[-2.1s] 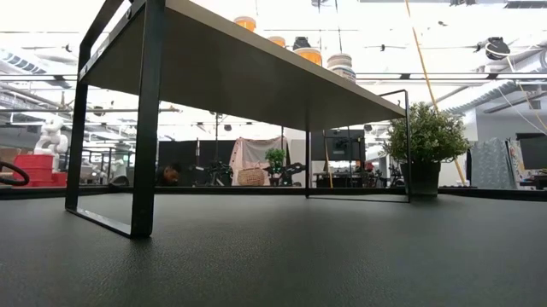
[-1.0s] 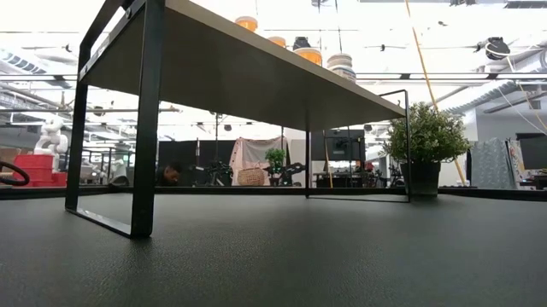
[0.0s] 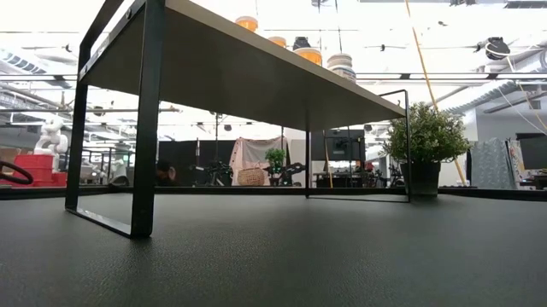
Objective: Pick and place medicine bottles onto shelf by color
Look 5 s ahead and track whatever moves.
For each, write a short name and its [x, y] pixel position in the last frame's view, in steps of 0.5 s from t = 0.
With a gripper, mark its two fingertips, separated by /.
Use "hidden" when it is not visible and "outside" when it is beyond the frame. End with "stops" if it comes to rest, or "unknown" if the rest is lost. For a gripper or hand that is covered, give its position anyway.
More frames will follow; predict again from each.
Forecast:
right gripper: outside outside outside outside outside outside outside outside [497, 16]/[520, 64] [479, 13]/[518, 64] [441, 8]/[506, 52]

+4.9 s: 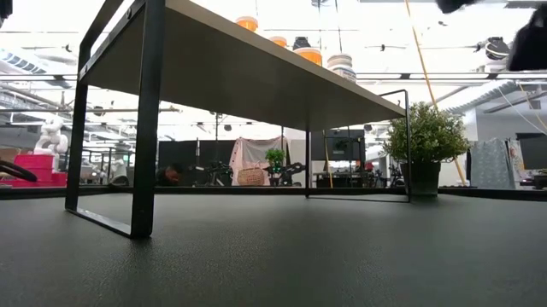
large amber pill bottle: hidden [462, 27] hidden hidden hidden hidden [215, 3] [216, 4] [215, 5] [211, 4] [208, 4]
right gripper: [444, 9]/[511, 63] [427, 4]/[487, 9] outside outside outside outside [214, 0]/[239, 3] [211, 2]/[238, 9] [207, 4]/[236, 10] [201, 2]/[231, 4] [197, 1]/[227, 3]

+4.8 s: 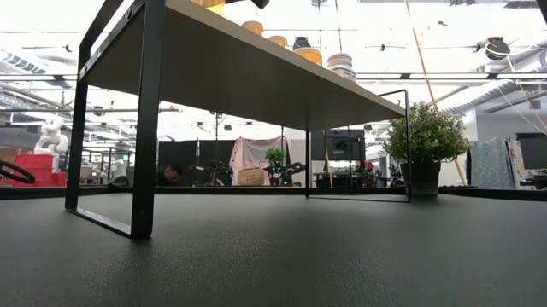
left gripper: outside outside outside outside outside outside outside outside [119, 16]/[107, 31] [110, 30]/[93, 48] [103, 37]/[85, 59]
right gripper: [197, 1]/[227, 3] outside outside outside [219, 14]/[232, 24] [215, 12]/[227, 22] outside outside [432, 14]/[459, 49] [431, 44]/[459, 78] [431, 62]/[459, 96]

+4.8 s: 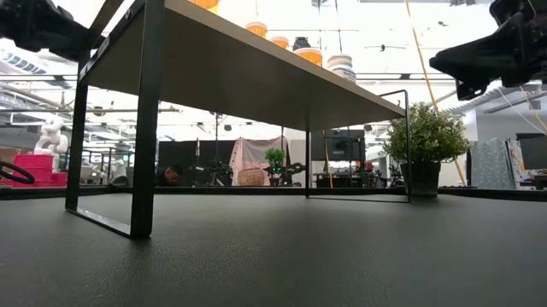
left gripper: [104, 39]/[85, 58] [102, 34]/[84, 61] [100, 28]/[82, 65] [102, 33]/[85, 66] [106, 39]/[89, 67] [104, 40]/[88, 69] [103, 41]/[87, 71] [104, 39]/[88, 69] [107, 36]/[88, 65] stops
right gripper: [431, 62]/[459, 96] [432, 63]/[459, 96] [433, 63]/[459, 96] [437, 60]/[459, 94] [442, 57]/[459, 93] [449, 61]/[462, 96] [456, 66]/[464, 100] [456, 62]/[463, 95] [454, 56]/[460, 89] [452, 51]/[457, 82] [443, 57]/[450, 86]

